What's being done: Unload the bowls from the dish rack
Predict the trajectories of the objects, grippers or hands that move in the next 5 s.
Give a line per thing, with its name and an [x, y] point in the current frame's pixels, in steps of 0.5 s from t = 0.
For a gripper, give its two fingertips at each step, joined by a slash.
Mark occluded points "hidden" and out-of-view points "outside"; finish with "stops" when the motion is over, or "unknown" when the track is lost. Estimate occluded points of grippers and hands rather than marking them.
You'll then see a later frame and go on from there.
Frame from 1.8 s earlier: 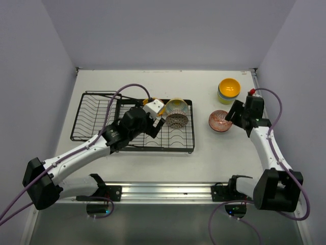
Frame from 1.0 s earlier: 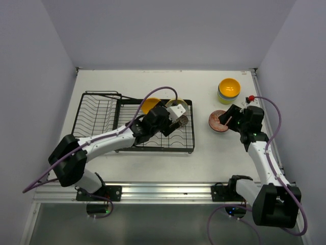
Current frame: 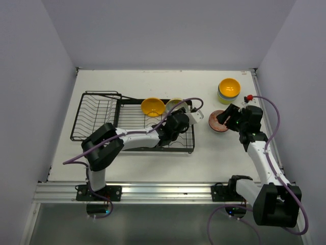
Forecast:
brown patterned bowl: hidden [176, 117] [174, 114] [174, 112] [175, 113] [171, 122] [163, 127] [163, 129] [172, 127] [193, 120] [221, 113]
robot's left gripper: [175, 112]/[179, 118] [169, 113]/[170, 114] [165, 113]/[165, 113] [163, 111]/[164, 111] [165, 110]/[166, 111] [155, 113]/[156, 113] [153, 122]/[153, 122] [154, 122]/[154, 122] [156, 120]/[162, 124] [137, 107]/[153, 115] [134, 106]/[150, 113]
robot's right gripper: [217, 116]/[227, 120] [217, 116]/[227, 120] [217, 116]/[226, 121] [217, 116]/[226, 121] [217, 116]/[226, 121] [198, 117]/[206, 116] [176, 126]/[184, 122] [172, 126]/[179, 124] [174, 125]/[175, 125] [208, 115]/[209, 115] [230, 118]/[231, 118]

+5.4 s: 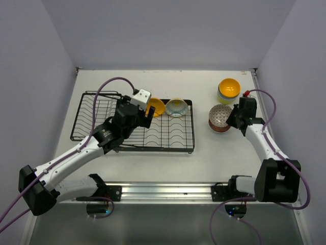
robot's left gripper: [135, 107]/[151, 113] [135, 107]/[151, 113] [135, 107]/[151, 113] [135, 107]/[151, 113] [135, 107]/[151, 114] [136, 108]/[151, 114] [135, 109]/[150, 117] [150, 104]/[163, 113] [167, 97]/[177, 109] [171, 92]/[178, 104] [174, 98]/[175, 100]
robot's right gripper: [228, 120]/[229, 121] [226, 121]/[229, 122] [224, 117]/[231, 121] [227, 113]/[235, 117] [232, 117]/[233, 117] [232, 119]/[233, 120] [227, 114]/[235, 117] [221, 116]/[230, 120] [218, 116]/[227, 119] stops

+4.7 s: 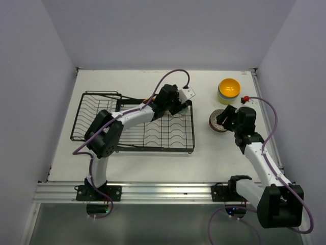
white bowl with blue and yellow pattern: [177, 108] [177, 106] [177, 105] [175, 103] [181, 101] [175, 100] [168, 111] [170, 114] [187, 112] [214, 108] [225, 114]
robot's left gripper: [172, 96]/[178, 106] [172, 98]/[173, 99] [171, 101]/[172, 101] [169, 98]/[169, 99] [174, 96]/[175, 97] [165, 94]/[165, 94] [155, 105]/[155, 105] [159, 111]/[160, 111] [156, 108]/[168, 114] [145, 103]/[161, 110] [145, 104]/[161, 112]
robot's right gripper: [218, 117]/[227, 121] [218, 117]/[227, 121] [218, 117]/[227, 120] [218, 116]/[227, 120] [219, 116]/[228, 120] [208, 112]/[218, 114] [182, 117]/[190, 114] [177, 116]/[182, 115] [188, 116]/[189, 116] [223, 112]/[223, 112] [231, 122]/[231, 122]

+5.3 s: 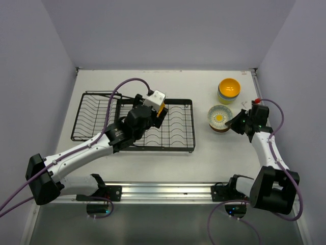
robot's left gripper: [145, 104]/[161, 112] [145, 104]/[161, 113] [145, 104]/[162, 113] [146, 104]/[162, 113] [146, 105]/[162, 114] [146, 105]/[162, 115] [140, 101]/[154, 111] [148, 97]/[157, 108] [146, 99]/[149, 103] [147, 99]/[147, 99] [146, 101]/[146, 101]
robot's right gripper: [226, 124]/[227, 124] [226, 123]/[229, 125] [227, 119]/[234, 124] [232, 121]/[235, 123] [232, 122]/[234, 123] [231, 119]/[235, 122] [230, 117]/[234, 119] [227, 118]/[227, 118] stops

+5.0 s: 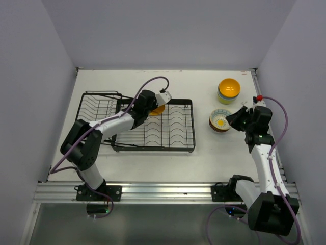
orange bowl: [153, 106] [151, 104] [153, 101] [160, 109] [168, 120] [172, 122] [178, 120] [217, 108] [222, 114] [222, 117] [222, 118]
robot's left gripper: [146, 101]/[146, 101] [142, 103]/[142, 103] [141, 98]/[141, 99] [149, 103]/[150, 104] [156, 116]/[157, 116] [160, 119]/[160, 120] [156, 115]/[166, 123] [148, 109]/[161, 117] [148, 110]/[161, 118] stops
robot's right gripper: [227, 117]/[227, 117] [227, 117]/[227, 117] [227, 117]/[227, 117] [220, 114]/[222, 115] [187, 122]/[194, 120] [180, 124]/[184, 122] [189, 121]/[190, 121] [227, 115]/[227, 115] [230, 121]/[230, 121] [226, 120]/[233, 125] [230, 119]/[238, 123]

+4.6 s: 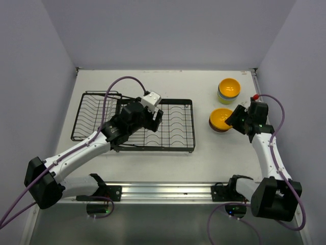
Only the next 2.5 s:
robot's left gripper: [149, 111]/[162, 119] [149, 111]/[162, 120] [149, 112]/[162, 120] [149, 112]/[162, 120] [122, 102]/[141, 107] [112, 100]/[133, 102]
robot's right gripper: [226, 121]/[234, 125] [231, 120]/[238, 123] [233, 122]/[235, 123] [230, 120]/[236, 123] [224, 104]/[239, 110] [200, 109]/[216, 109]

